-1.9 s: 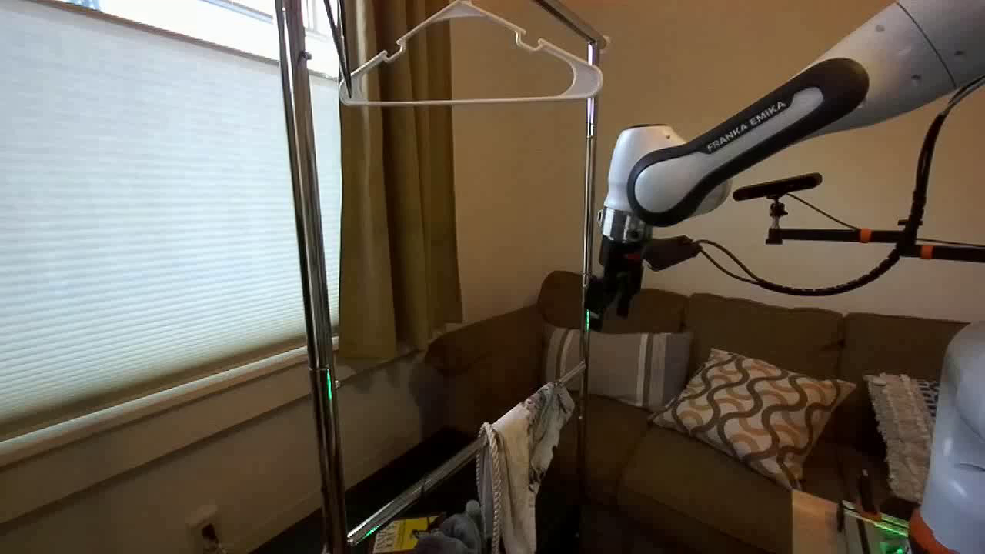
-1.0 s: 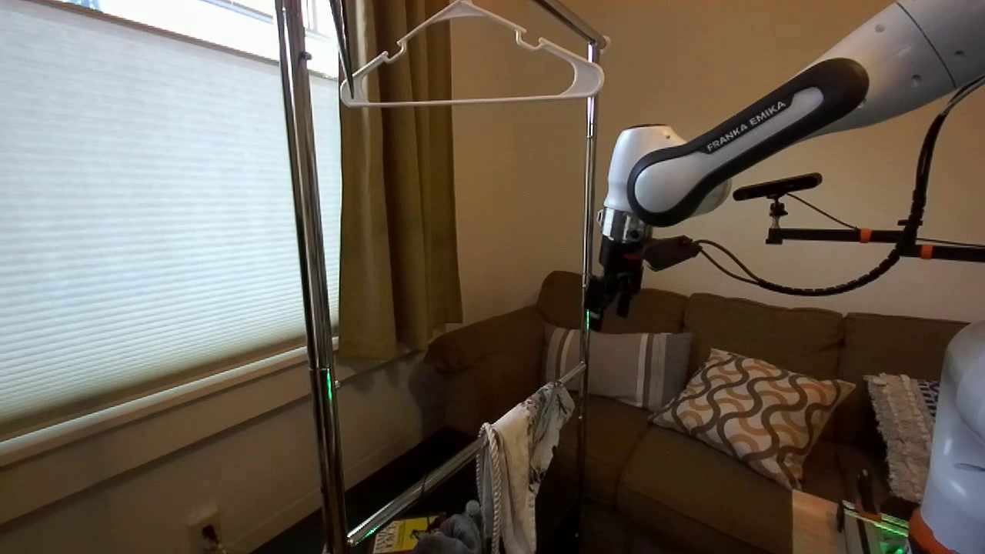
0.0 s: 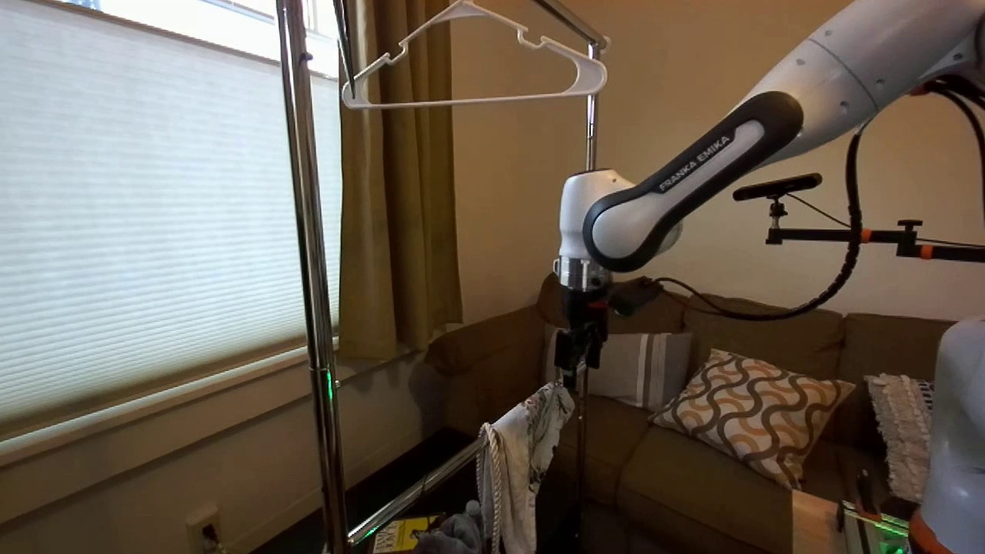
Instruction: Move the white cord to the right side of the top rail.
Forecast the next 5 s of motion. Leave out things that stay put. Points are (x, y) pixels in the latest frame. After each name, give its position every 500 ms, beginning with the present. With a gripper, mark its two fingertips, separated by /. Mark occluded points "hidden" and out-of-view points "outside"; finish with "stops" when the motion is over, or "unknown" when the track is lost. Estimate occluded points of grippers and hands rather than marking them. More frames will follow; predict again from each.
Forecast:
white braided cord: (492, 480) (492, 480) (492, 480) (492, 480) (492, 480) (492, 480) (481, 474) (475, 430) (498, 420) (526, 412) (597, 379)
gripper: (593, 366)/(572, 385) (586, 377)/(565, 397) (537, 396)/(511, 422) (521, 401)/(494, 425) (501, 425)/(485, 437) (495, 431)/(479, 443) (483, 433)/(480, 436) (473, 381)/(469, 383) (514, 376)/(510, 376) (532, 365)/(527, 365) (619, 349)/(614, 348)

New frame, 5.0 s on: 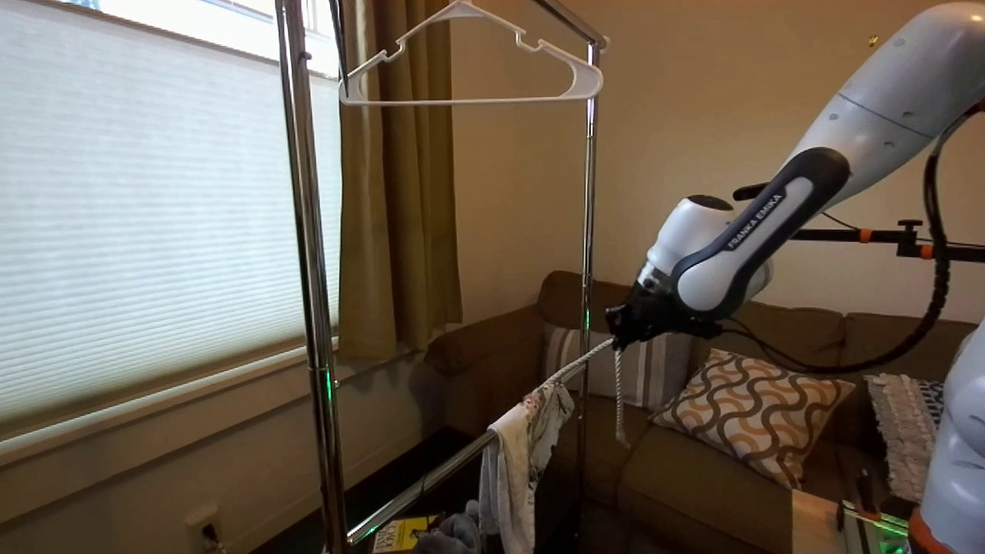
white braided cord: (597, 379) (633, 350) (697, 337) (667, 309) (659, 297) (665, 284) (671, 247) (656, 210) (636, 164) (628, 123) (626, 89)
gripper: (619, 349)/(614, 348) (662, 315)/(657, 313) (697, 301)/(692, 300) (683, 269)/(679, 268) (670, 256)/(665, 254) (674, 239)/(670, 238) (686, 205)/(681, 204) (660, 153)/(656, 151) (648, 128)/(644, 127) (660, 72)/(657, 70) (666, 37)/(663, 35)

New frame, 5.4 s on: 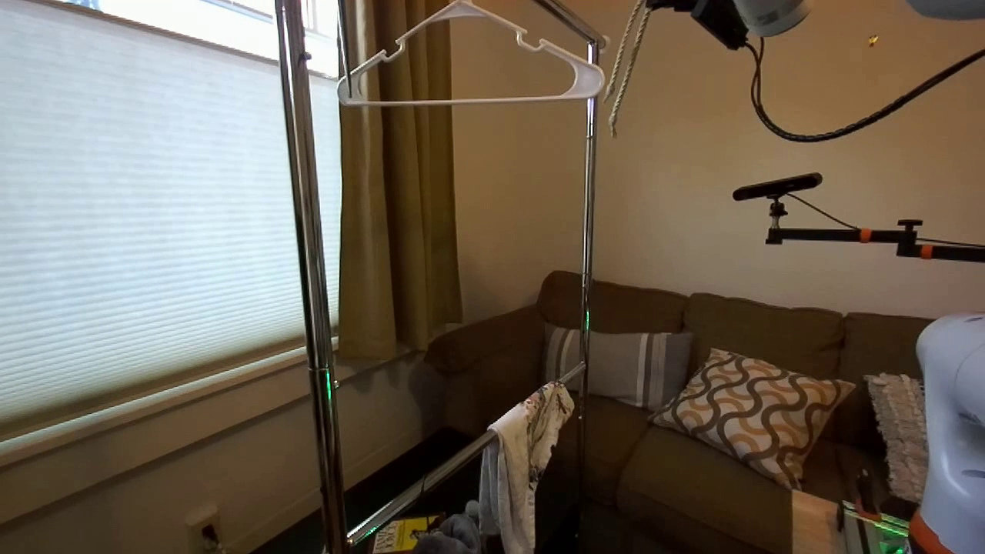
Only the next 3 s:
white braided cord: (625, 62) (611, 36) (599, 41) (592, 83) (591, 92) stops
gripper: (651, 4)/(648, 2) outside outside (613, 3)/(609, 1) (623, 1)/outside (627, 74)/(605, 75) (640, 148)/(623, 146)

